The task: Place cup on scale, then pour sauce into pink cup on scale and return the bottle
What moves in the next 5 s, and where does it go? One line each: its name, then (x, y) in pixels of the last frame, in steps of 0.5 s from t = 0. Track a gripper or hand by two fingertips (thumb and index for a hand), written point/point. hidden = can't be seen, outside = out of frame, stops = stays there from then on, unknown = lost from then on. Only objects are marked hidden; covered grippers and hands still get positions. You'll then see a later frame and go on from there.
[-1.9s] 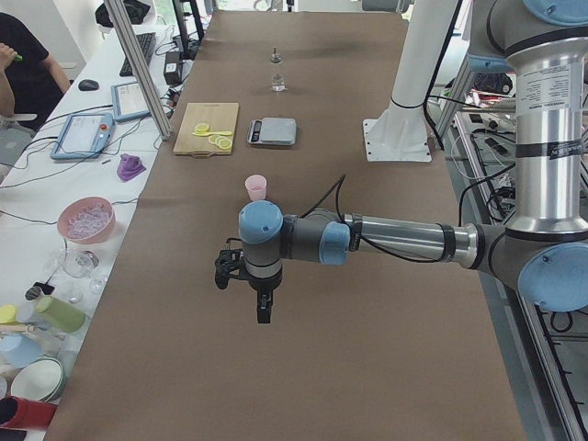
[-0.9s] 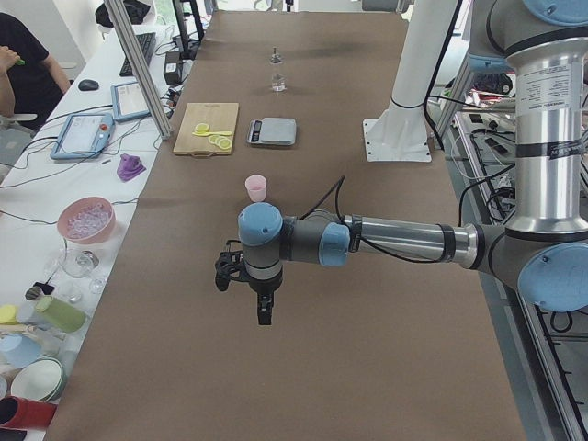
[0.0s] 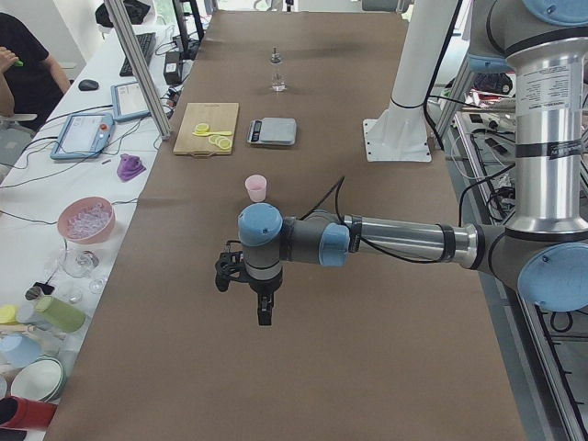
robot's left gripper: (267, 321)/(269, 288) (267, 321)/(269, 289) (264, 316)/(267, 284) (251, 288)/(257, 257) (230, 253)/(236, 225) (244, 200)/(242, 177) (258, 194)/(255, 174) (256, 197)/(253, 178) (259, 199)/(256, 181) (261, 200)/(258, 184) (259, 199)/(257, 188)

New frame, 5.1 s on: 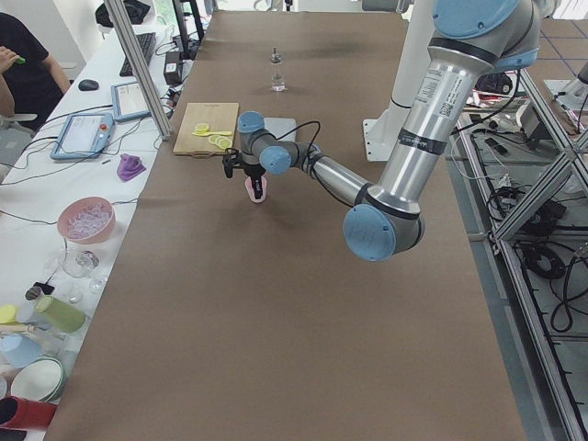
pink plastic cup: (256, 188) (254, 184) (252, 164) (249, 135) (253, 112) (268, 113) (273, 117) stops
robot's left gripper: (258, 199)/(257, 190) (256, 193)/(256, 191) (254, 174)/(254, 174) (252, 140)/(251, 140) (257, 116)/(257, 115) (272, 116)/(272, 116) (278, 121)/(278, 121) (277, 123)/(277, 123) (278, 126)/(275, 120) (279, 122)/(272, 107) (281, 124)/(275, 109)

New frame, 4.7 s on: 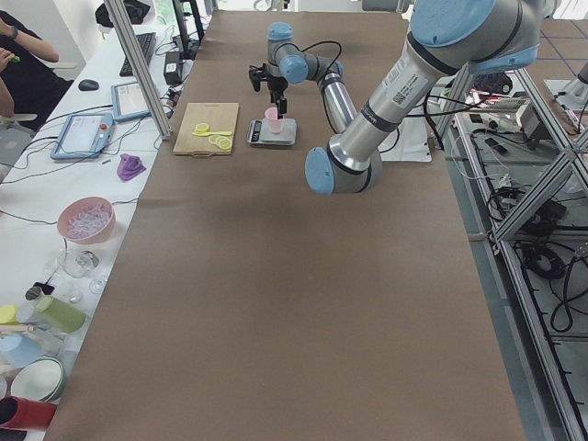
human hand on the right: (2, 24)/(0, 19) (2, 25)/(0, 20) (2, 25)/(0, 21) (2, 26)/(1, 22) (25, 51)/(27, 51) (47, 76)/(54, 80) outside outside outside outside outside
robot's left gripper: (280, 119)/(274, 104) (280, 132)/(275, 116) (276, 138)/(271, 123) (275, 141)/(270, 125) (275, 143)/(270, 127) stops
robot's right gripper: (286, 8)/(288, 3) (285, 10)/(284, 4) (292, 24)/(289, 17) (298, 42)/(294, 36) (301, 54)/(297, 46) (298, 64)/(295, 54) (293, 67)/(290, 57) (289, 70)/(288, 59) (287, 76)/(286, 65) (286, 76)/(285, 65) (283, 80)/(282, 68)

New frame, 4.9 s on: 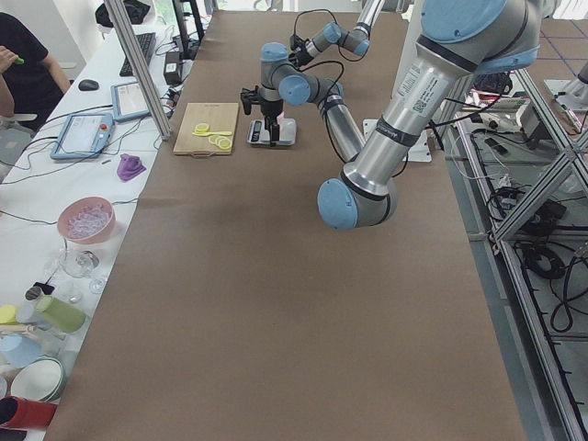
robot's left gripper: (272, 146)/(268, 131) (272, 147)/(268, 131) (272, 147)/(268, 131) (272, 147)/(268, 132) (272, 147)/(268, 132) (272, 147)/(268, 132) (272, 147)/(267, 132) (272, 148)/(268, 132) (272, 148)/(267, 132) (267, 148)/(262, 133) (255, 157)/(251, 141)
robot's right gripper: (283, 79)/(283, 67) (282, 81)/(281, 69) (281, 81)/(280, 69) (278, 81)/(278, 69) (276, 82)/(276, 71) (275, 83)/(275, 72) (274, 82)/(274, 72) (273, 81)/(273, 73) (268, 71)/(268, 63) (263, 65)/(261, 55) (259, 68)/(257, 55)

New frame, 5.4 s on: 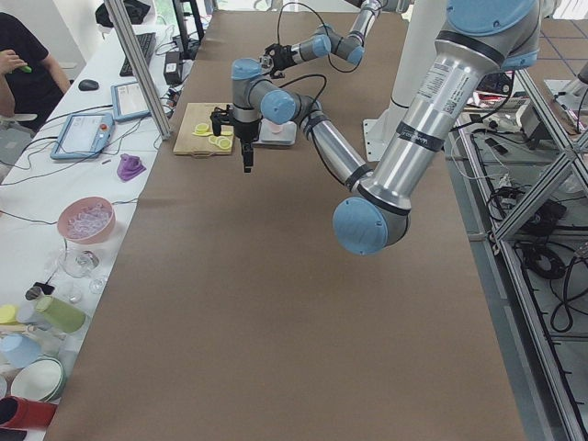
clear glass sauce bottle: (266, 67) (268, 73) (269, 80) stops
robot's left gripper: (247, 173)/(245, 156) (239, 195)/(238, 176) (234, 206)/(234, 186) (232, 211)/(233, 191) (231, 214)/(232, 194) (229, 218)/(230, 198) stops
robot's right gripper: (263, 73)/(260, 59) (268, 76)/(264, 62) (268, 82)/(264, 68) (266, 87)/(263, 74) (263, 85)/(261, 72) (261, 84)/(260, 71) stops

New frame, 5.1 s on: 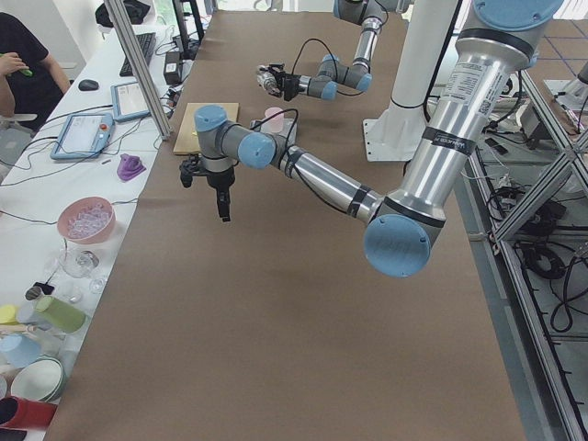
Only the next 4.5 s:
clear glass sauce bottle: (267, 83) (267, 75) (267, 67) (265, 62) (263, 57) stops
robot's left gripper: (227, 220)/(227, 200) (226, 217)/(226, 196) (224, 210)/(225, 189) (223, 204)/(225, 183) (224, 200)/(225, 179) stops
robot's right gripper: (260, 82)/(260, 68) (262, 85)/(262, 71) (261, 77)/(261, 64) (257, 69)/(258, 58) (259, 64)/(260, 55) (257, 63)/(258, 56) (258, 63)/(260, 56) stops

